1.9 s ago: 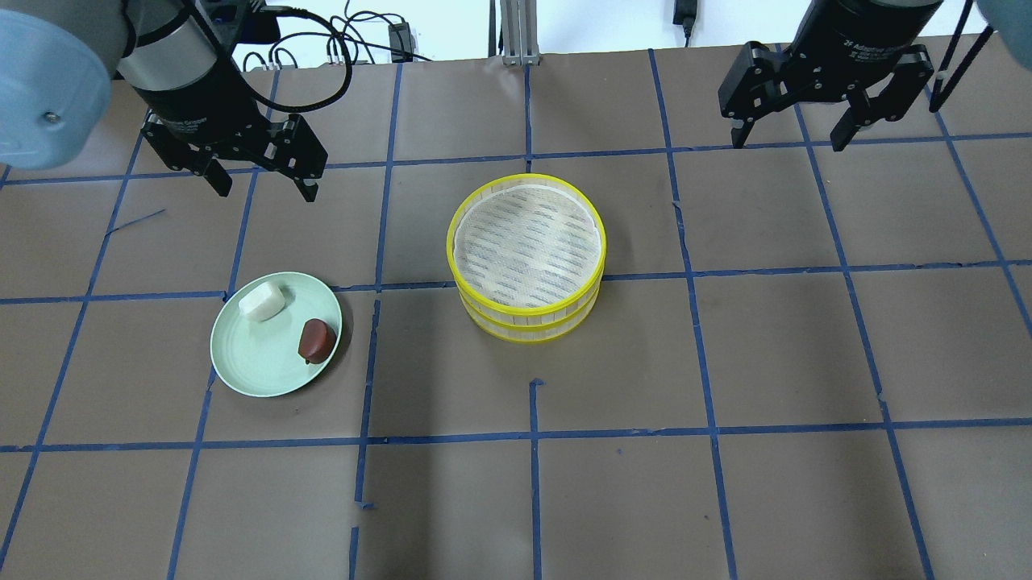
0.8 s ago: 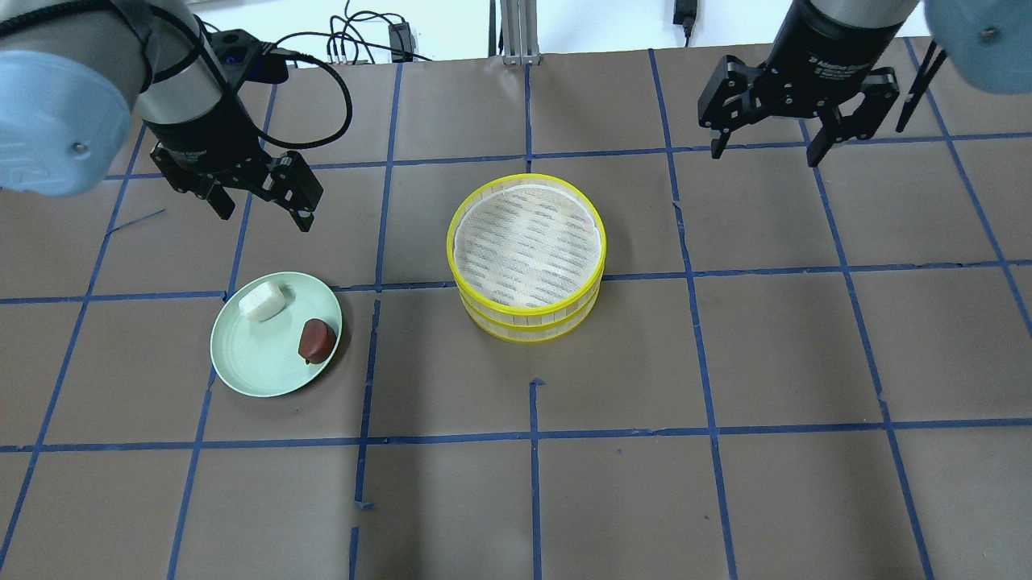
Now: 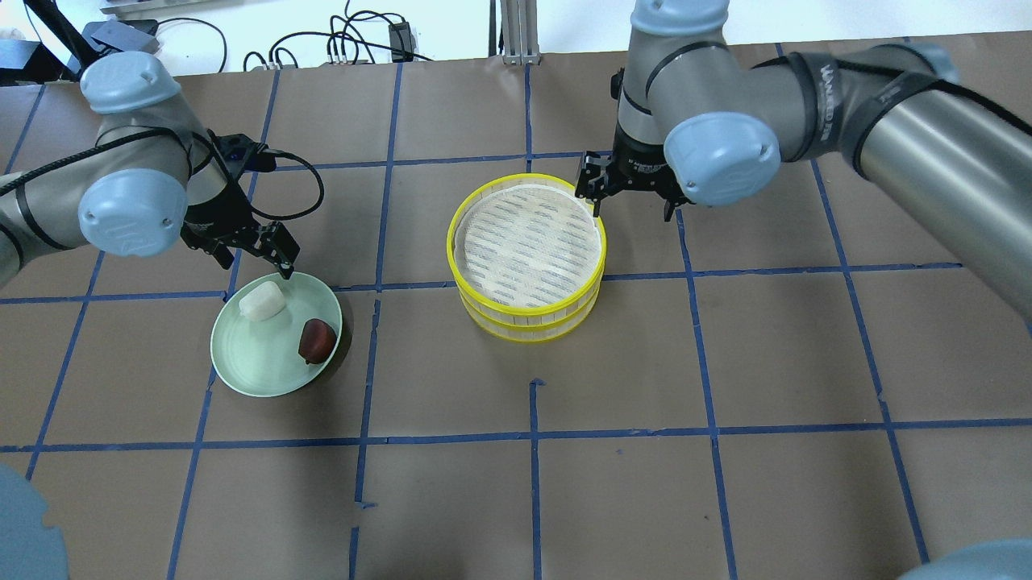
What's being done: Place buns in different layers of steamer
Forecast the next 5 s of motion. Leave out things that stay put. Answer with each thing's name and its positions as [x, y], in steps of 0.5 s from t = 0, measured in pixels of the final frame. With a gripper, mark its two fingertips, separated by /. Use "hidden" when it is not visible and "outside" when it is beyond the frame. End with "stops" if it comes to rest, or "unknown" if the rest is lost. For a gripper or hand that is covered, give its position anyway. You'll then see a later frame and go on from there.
white bun: [261, 300] [261, 300] [254, 289] [264, 260] [328, 222] [425, 212] [477, 224] [529, 236] [576, 246] hidden hidden
brown bun: [316, 340] [316, 340] [299, 356] [290, 364] stops
yellow steamer layer: [526, 248] [526, 248] [531, 236] [533, 231] [577, 212] [674, 192] [673, 193] [673, 194] [665, 197] [583, 216] [536, 227]
robot's left gripper: [232, 266]/[287, 275] [240, 283]/[293, 292] [261, 294]/[280, 298] [258, 247]/[263, 249] [336, 208]/[341, 208] [434, 197]/[439, 196] [519, 214]/[525, 213] [505, 219]/[552, 205] [396, 214]/[455, 209] [287, 297]/[343, 297] [246, 333]/[301, 336]
robot's right gripper: [600, 209]/[665, 214] [577, 231]/[637, 237] [599, 238]/[620, 239] [605, 239]/[612, 239] [644, 216]/[650, 216] [763, 201]/[770, 202] [798, 204]/[805, 205] [796, 205]/[803, 207] [744, 208]/[751, 210] [633, 232]/[639, 233] [610, 246]/[615, 248]

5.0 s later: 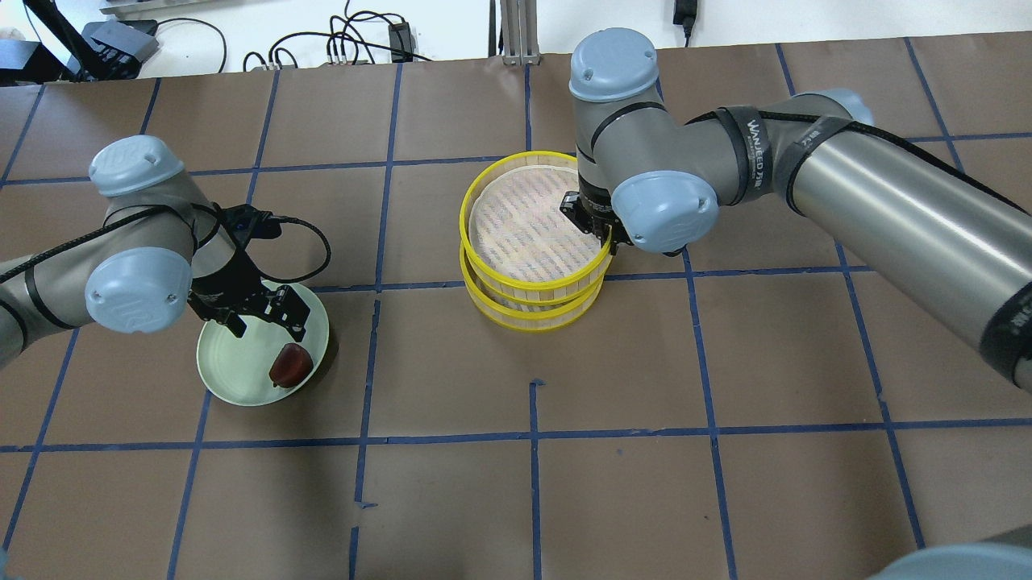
brown bun: [290, 364] [290, 364] [290, 364] [285, 367] [315, 361] [360, 324] [407, 271] [454, 219] [491, 197] [489, 206] [489, 206]
pale green plate: [263, 342] [263, 342] [263, 342] [260, 342] [278, 348] [287, 351] stops
robot's left gripper: [247, 334]/[301, 337] [255, 347]/[308, 349] [257, 352]/[309, 352] [273, 357]/[305, 355] [322, 353]/[328, 352] [328, 310]/[334, 309] [327, 232]/[335, 231] [427, 185]/[434, 183] [492, 194]/[513, 186] [441, 178]/[501, 165] [321, 182]/[391, 172]
robot's right gripper: [609, 247]/[615, 248] [605, 255]/[611, 257] [601, 258]/[607, 260] [598, 265]/[609, 268] [590, 257]/[631, 268] [716, 183]/[772, 193] [755, 133]/[829, 136] [762, 150]/[860, 143] stops

